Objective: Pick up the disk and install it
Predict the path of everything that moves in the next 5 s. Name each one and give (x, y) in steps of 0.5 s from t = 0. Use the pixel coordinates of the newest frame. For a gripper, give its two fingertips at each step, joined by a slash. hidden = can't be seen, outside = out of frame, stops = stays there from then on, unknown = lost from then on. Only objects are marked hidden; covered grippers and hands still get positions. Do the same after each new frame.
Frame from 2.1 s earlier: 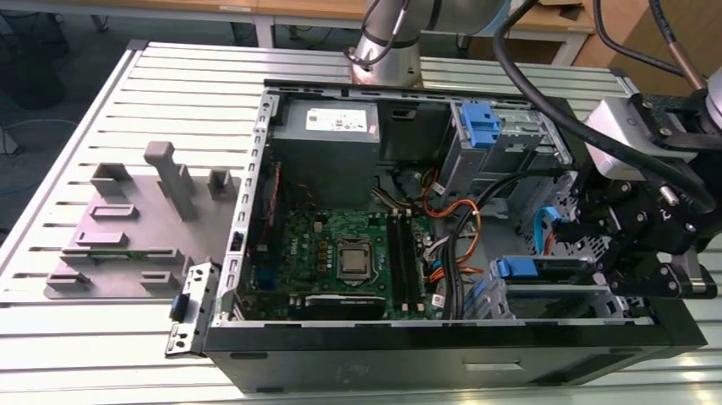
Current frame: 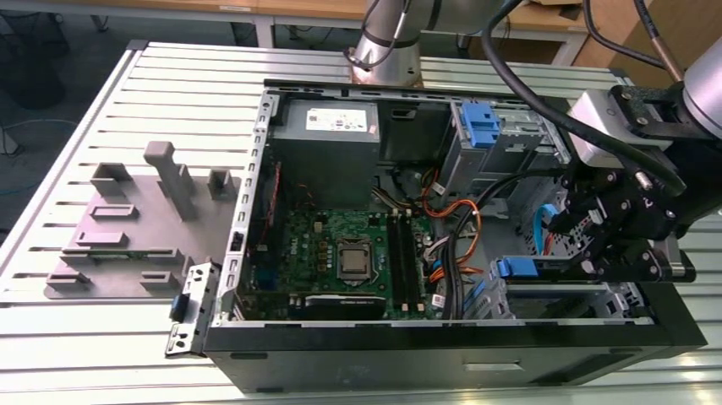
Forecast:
gripper: (561, 231)/(574, 268) (561, 231)/(574, 268) (560, 228)/(573, 265) (558, 225)/(571, 261) (560, 222)/(573, 258) (563, 218)/(576, 254) (565, 215)/(578, 252) stops

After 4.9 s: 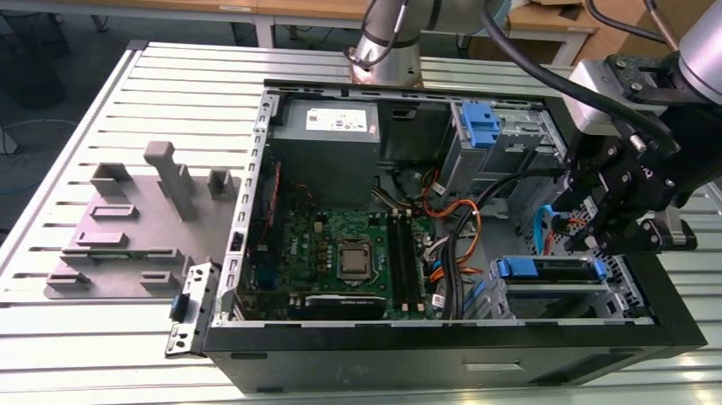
gripper: (565, 211)/(578, 246) (565, 214)/(578, 249) (564, 217)/(577, 252) (563, 218)/(576, 253) (562, 219)/(575, 254) (560, 221)/(574, 256) (560, 222)/(573, 257) (560, 222)/(573, 257) (560, 223)/(573, 257) (564, 236)/(567, 244) (564, 237)/(566, 243)

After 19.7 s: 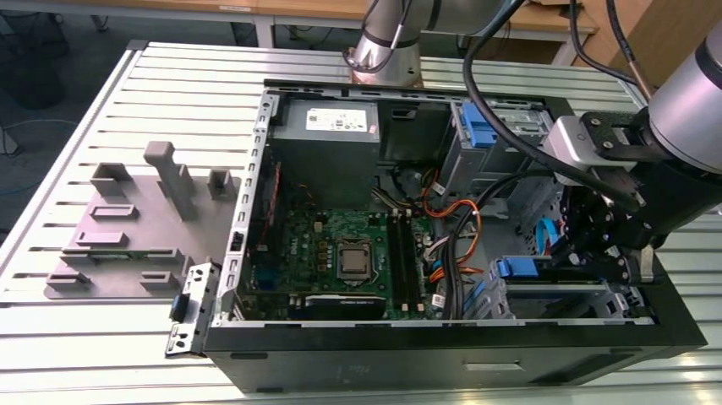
gripper: (563, 256)/(565, 262) (562, 257)/(564, 263) (562, 258)/(564, 263) (562, 258)/(564, 264) (561, 258)/(563, 264) (560, 255)/(565, 267) (562, 254)/(566, 266) (566, 249)/(570, 261) (570, 244)/(575, 256) stops

